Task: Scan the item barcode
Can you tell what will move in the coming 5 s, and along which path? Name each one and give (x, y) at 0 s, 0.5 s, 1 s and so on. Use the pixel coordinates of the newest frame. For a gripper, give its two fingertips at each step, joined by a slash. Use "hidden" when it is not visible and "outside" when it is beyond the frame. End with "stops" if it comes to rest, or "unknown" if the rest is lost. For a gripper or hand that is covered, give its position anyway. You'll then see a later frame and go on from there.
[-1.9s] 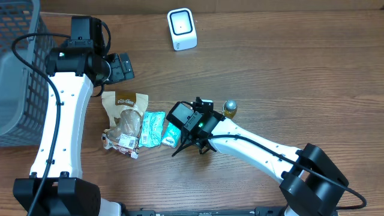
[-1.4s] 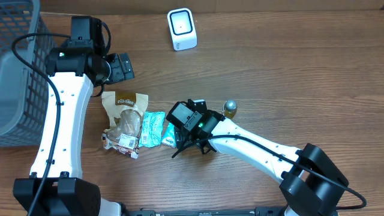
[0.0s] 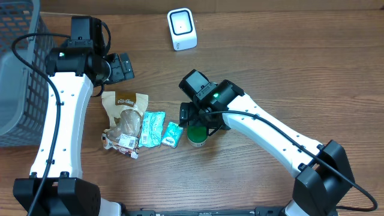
robot's right gripper: (186, 121)/(216, 123) (186, 121)/(216, 123) (186, 121)/(216, 123) (186, 121)/(216, 123) (186, 121)/(216, 123) (187, 120)/(217, 123) (182, 124)/(211, 130) (186, 126)/(214, 134) (187, 128)/(214, 135) (186, 131)/(212, 136) (189, 134)/(211, 137)

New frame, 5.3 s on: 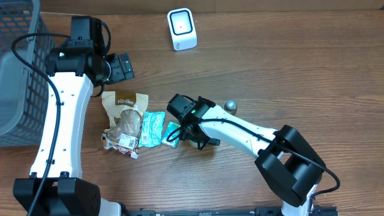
white jar with green lid: (197, 135) (197, 135) (197, 135) (198, 135) (198, 135) (198, 136) (200, 138) (198, 127) (194, 111) stops
robot's right gripper: (190, 135)/(212, 138) (190, 136)/(211, 138) (190, 136)/(211, 137) (189, 137)/(210, 137) (189, 137)/(209, 136) (190, 137)/(209, 136) (190, 137)/(208, 136) (191, 128)/(209, 128) (185, 108)/(203, 109) (186, 110)/(203, 110) (186, 111)/(203, 112)

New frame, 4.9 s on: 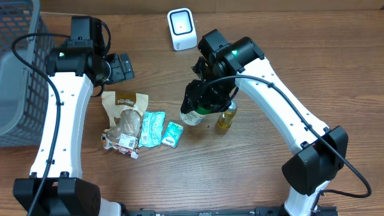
white jar with green lid: (195, 114) (195, 113) (195, 112) (197, 56) (182, 10) (179, 6) (181, 2) (182, 3) (183, 5) hidden hidden
robot's right gripper: (186, 111)/(203, 112) (186, 111)/(203, 112) (185, 110)/(202, 111) (189, 47)/(204, 49) outside (173, 11)/(188, 9) (175, 4)/(190, 3) (175, 2)/(190, 1) (177, 9)/(191, 8) (177, 5)/(191, 5) outside/(278, 4)

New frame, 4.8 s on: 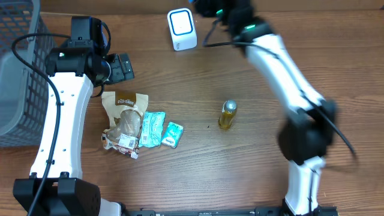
white jar with green lid: hidden hidden (287, 100) (285, 109) stops
robot's right gripper: outside (283, 50)/(301, 59) (280, 88)/(296, 97) (277, 107)/(293, 115) (274, 106)/(299, 119) (280, 88)/(308, 102) (267, 75)/(296, 86) (232, 91)/(261, 95) (216, 103)/(245, 103) (216, 105)/(246, 106) (212, 103)/(244, 104)

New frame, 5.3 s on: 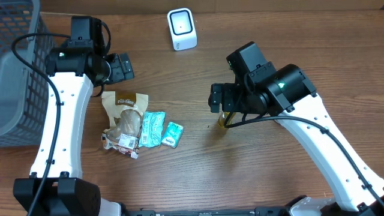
robot's right gripper: (212, 103)/(244, 104) (214, 104)/(247, 106) (216, 106)/(245, 108) (216, 111)/(244, 112) (216, 111)/(244, 112) (216, 111)/(244, 112) (215, 108)/(242, 109) (217, 106)/(244, 108) (217, 106)/(244, 108) (217, 106)/(244, 108) (219, 108)/(240, 109)

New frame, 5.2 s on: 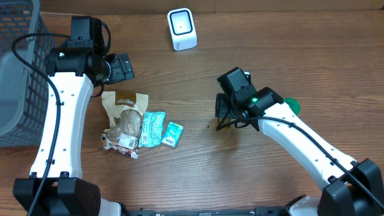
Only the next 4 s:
yellow bottle with silver cap: (227, 115) (227, 115) (227, 115) (227, 115) (228, 115) (229, 117) (232, 116) (227, 117) (214, 125)
robot's right gripper: (220, 106)/(239, 108) (221, 108)/(240, 109) (221, 107)/(240, 109) (222, 110)/(240, 111) (223, 110)/(239, 111) (227, 111)/(236, 111) (232, 114)/(241, 115) (233, 109)/(239, 109) (223, 123)/(225, 120)

